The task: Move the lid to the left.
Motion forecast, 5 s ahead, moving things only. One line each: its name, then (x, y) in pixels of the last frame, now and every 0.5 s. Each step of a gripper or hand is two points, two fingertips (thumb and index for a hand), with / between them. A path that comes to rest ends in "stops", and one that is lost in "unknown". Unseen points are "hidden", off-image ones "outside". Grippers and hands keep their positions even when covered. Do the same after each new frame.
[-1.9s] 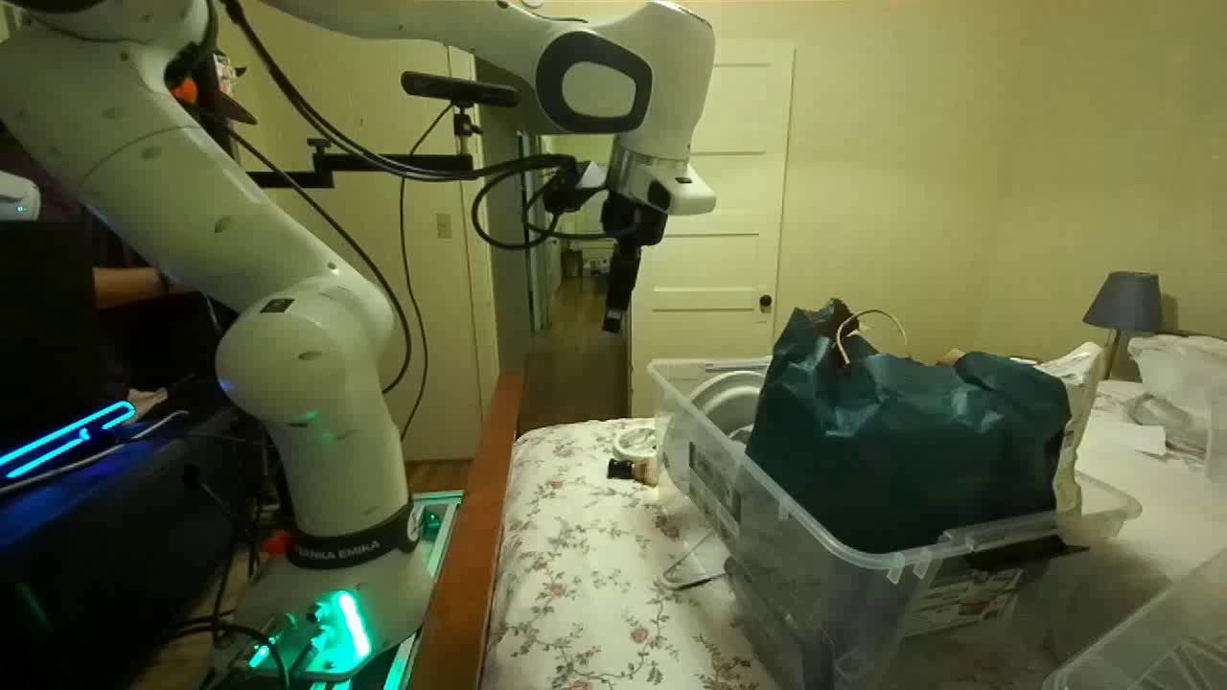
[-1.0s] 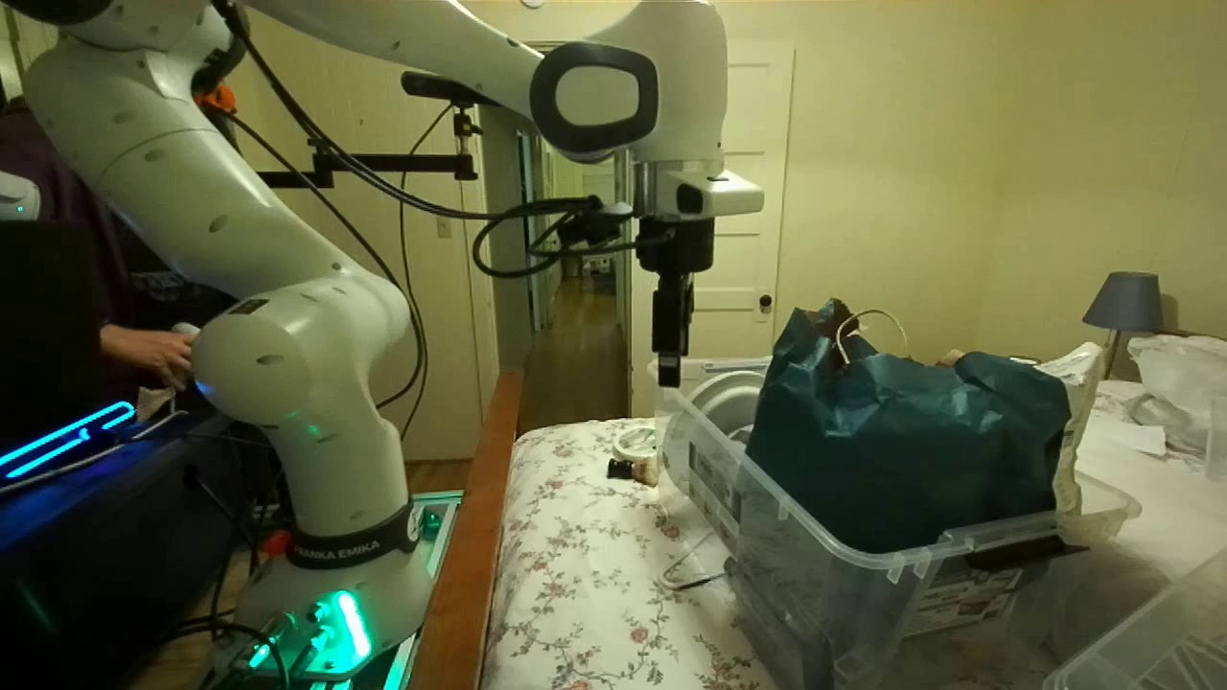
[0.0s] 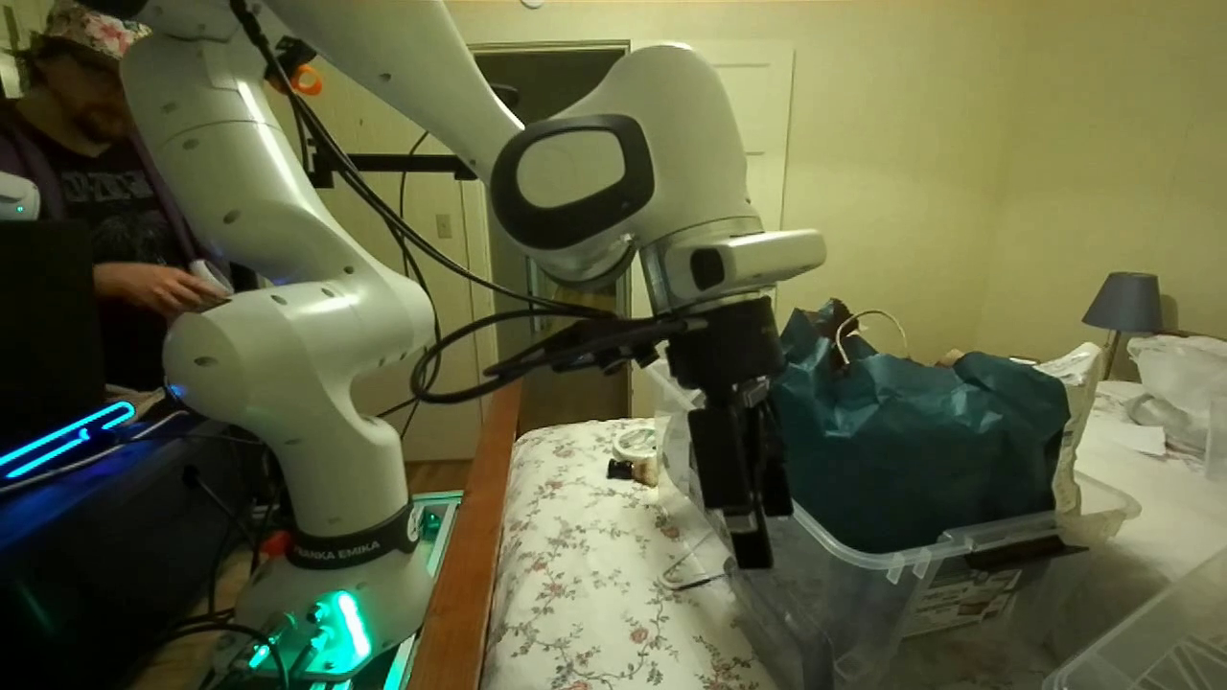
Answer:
operator's hand: (219, 289)/(205, 307) (222, 308)/(226, 326) (188, 358)/(192, 381) (189, 372)/(187, 395) (191, 380)/(188, 402) (199, 356)/(199, 380) (199, 373)/(198, 395) (199, 388)/(200, 406) (204, 370)/(204, 388) (213, 325)/(210, 346) (223, 279)/(216, 304)
gripper: (759, 563)/(781, 516) (758, 570)/(779, 523) outside/(741, 667) outside outside outside outside outside outside outside outside

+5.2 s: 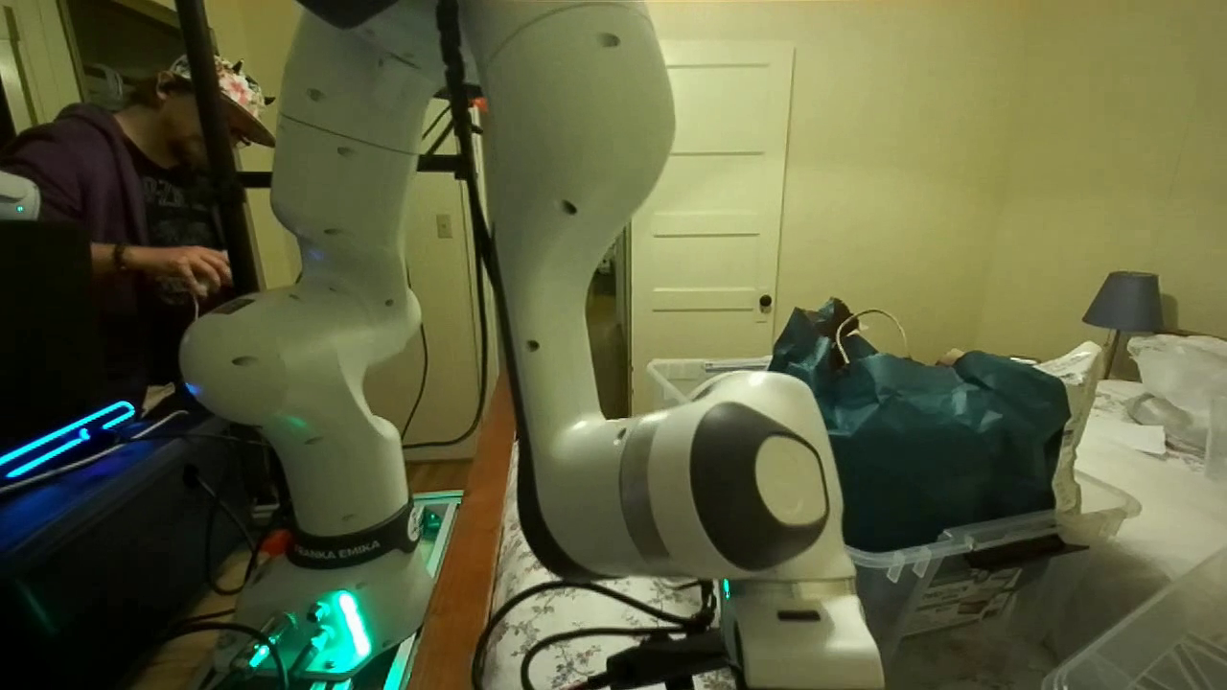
round white rice lid: hidden hidden (761, 588) (729, 583) (678, 557) (620, 520) (562, 484) (557, 480) (557, 483) (567, 476) (589, 457)
operator's hand: (226, 261)/(219, 288) (215, 254)/(210, 281) (205, 248)/(201, 275) (213, 282)/(205, 304) (202, 292)/(193, 314) (179, 287)/(172, 311) (156, 282)/(150, 307) (190, 328)/(182, 353) (211, 353)/(200, 378) (215, 339)/(209, 364) (189, 314)/(201, 339)
gripper: outside outside (786, 523)/(788, 523) (754, 525)/(757, 525) (677, 490)/(679, 489) (645, 466)/(647, 466) (592, 457)/(595, 456) (587, 458)/(590, 457) (595, 463)/(599, 463) (599, 459)/(603, 459) (619, 446)/(622, 447)

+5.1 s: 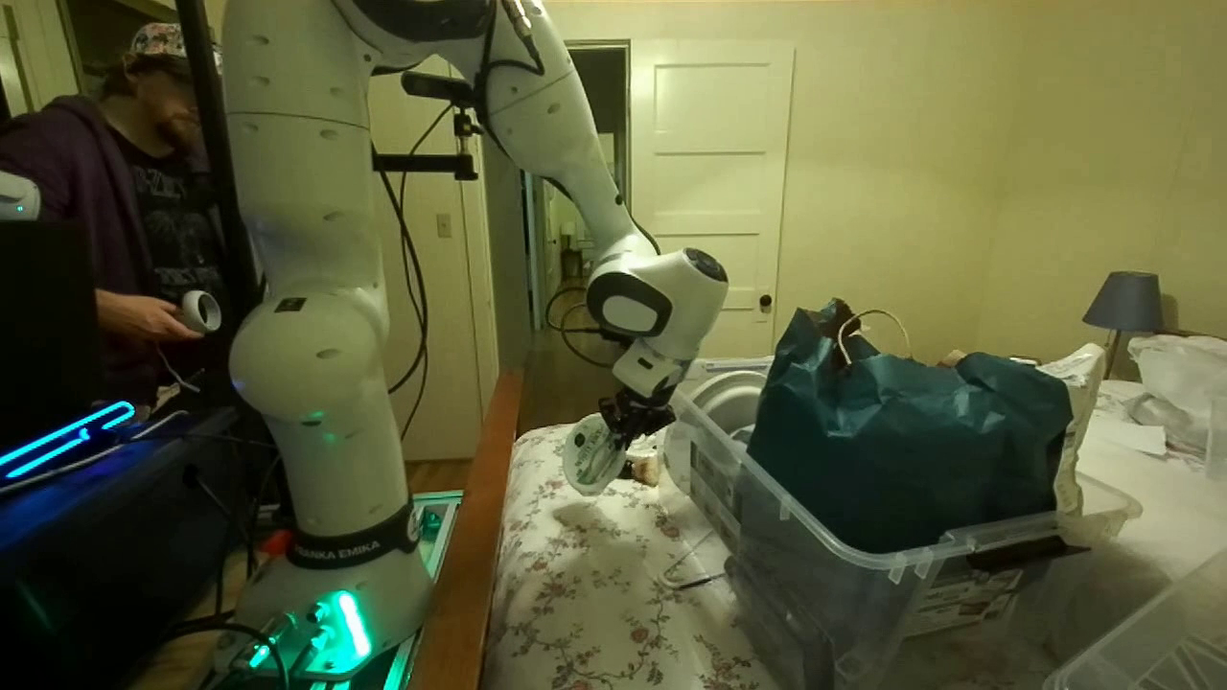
round white rice lid: (592, 454) (592, 454) (596, 437) (600, 418) (604, 399) (617, 411) (631, 424) (638, 437) (644, 450) stops
operator's hand: (186, 310)/(199, 335) (193, 298)/(201, 325) (201, 281)/(209, 309) (209, 264)/(216, 292) (217, 247)/(224, 276) (221, 245)/(226, 273) (226, 244)/(228, 271) (216, 240)/(209, 265) (203, 236)/(186, 259) (146, 259)/(170, 279) (127, 254)/(143, 274)
gripper: (619, 446)/(622, 447) (618, 447)/(622, 447) (606, 434)/(610, 435) (612, 406)/(615, 407) (621, 393)/(624, 393) (633, 375)/(636, 375) (644, 374)/(649, 374) (638, 370)/(666, 370) (610, 378)/(648, 374) (622, 377)/(655, 361) (628, 360)/(661, 330)

